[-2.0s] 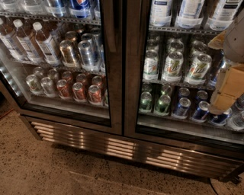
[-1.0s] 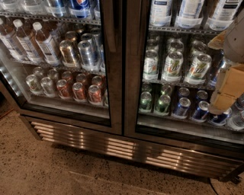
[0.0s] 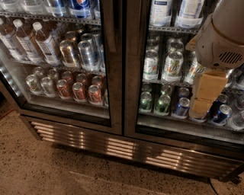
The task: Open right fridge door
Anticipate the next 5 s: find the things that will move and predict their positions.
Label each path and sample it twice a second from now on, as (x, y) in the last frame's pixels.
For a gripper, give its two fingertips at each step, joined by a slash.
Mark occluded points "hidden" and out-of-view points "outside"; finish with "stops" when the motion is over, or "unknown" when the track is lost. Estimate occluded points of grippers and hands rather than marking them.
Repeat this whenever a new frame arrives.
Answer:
robot gripper: (186, 48)/(194, 117) (181, 54)/(189, 120) (172, 66)/(180, 128) (170, 67)/(180, 128) (167, 69)/(181, 128) (165, 70)/(183, 128) (161, 70)/(181, 128) (166, 72)/(182, 134) (171, 74)/(183, 139) (176, 75)/(182, 143) (178, 75)/(179, 142)

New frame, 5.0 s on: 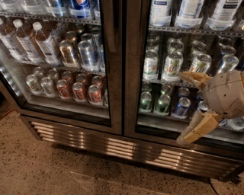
steel-framed glass fridge door: (186, 74) (186, 74) (186, 74) (186, 74) (186, 74) (186, 74) (186, 74) (186, 74) (186, 74) (186, 76) (186, 83)
robot gripper: (178, 75)/(179, 142) (176, 78)/(184, 143) (174, 81)/(186, 145) (173, 82)/(185, 145) (176, 81)/(182, 143) (177, 79)/(183, 142) (180, 72)/(187, 141) (182, 69)/(189, 141) (186, 62)/(194, 141) (193, 51)/(201, 139) (193, 51)/(200, 139)

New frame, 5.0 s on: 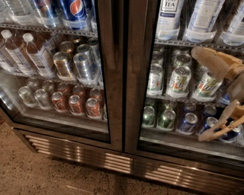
steel-framed glass fridge door: (186, 83) (186, 83) (186, 83) (186, 83) (186, 83) (186, 83) (186, 83) (186, 83) (186, 83) (187, 86) (187, 89)
robot gripper: (193, 51)/(200, 139) (188, 50)/(195, 139) (173, 50)/(179, 140) (161, 50)/(167, 141) (161, 50)/(166, 142) (169, 50)/(162, 141) (172, 50)/(160, 141) (166, 52)/(159, 141) (164, 55)/(160, 141) (160, 59)/(159, 143) (156, 64)/(159, 145)

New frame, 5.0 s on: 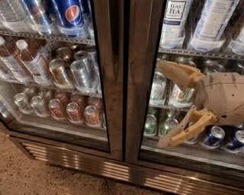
steel-framed glass fridge door: (187, 89) (191, 92) (202, 100) (205, 102) (205, 102) (205, 102) (205, 102) (204, 101) (199, 99) (192, 95) (178, 85)
robot gripper: (156, 64)/(159, 145) (160, 60)/(161, 145) (172, 50)/(168, 143) (177, 53)/(167, 139) (177, 53)/(161, 129) (177, 53)/(155, 102) (177, 53)/(159, 83) (172, 58)/(158, 82) (156, 72)/(156, 83) (154, 81)/(155, 85) (154, 87)/(154, 90)

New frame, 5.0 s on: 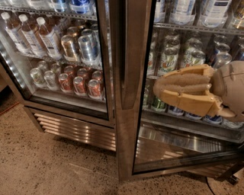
steel-framed glass fridge door: (178, 85) (162, 76) (163, 71) (163, 71) (164, 72) (165, 72) (165, 72) (166, 73) (166, 73) (167, 74) (174, 77)
robot gripper: (154, 87)/(154, 90) (154, 86)/(154, 90) (154, 86)/(154, 90) (153, 86)/(153, 90) (150, 87)/(150, 90) (149, 88)/(148, 115) (156, 86)/(152, 164) (153, 89)/(149, 157) (144, 99)/(139, 134) (143, 109)/(141, 120) (142, 125)/(142, 129)

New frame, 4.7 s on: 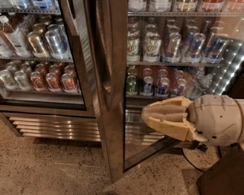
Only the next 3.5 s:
steel-framed glass fridge door: (167, 74) (178, 78) (188, 82) (202, 86) (216, 92) (224, 94) (226, 89) (226, 86)
robot gripper: (142, 112)/(142, 115) (143, 132)/(142, 136) (143, 153)/(142, 156) (143, 165)/(142, 168) stops

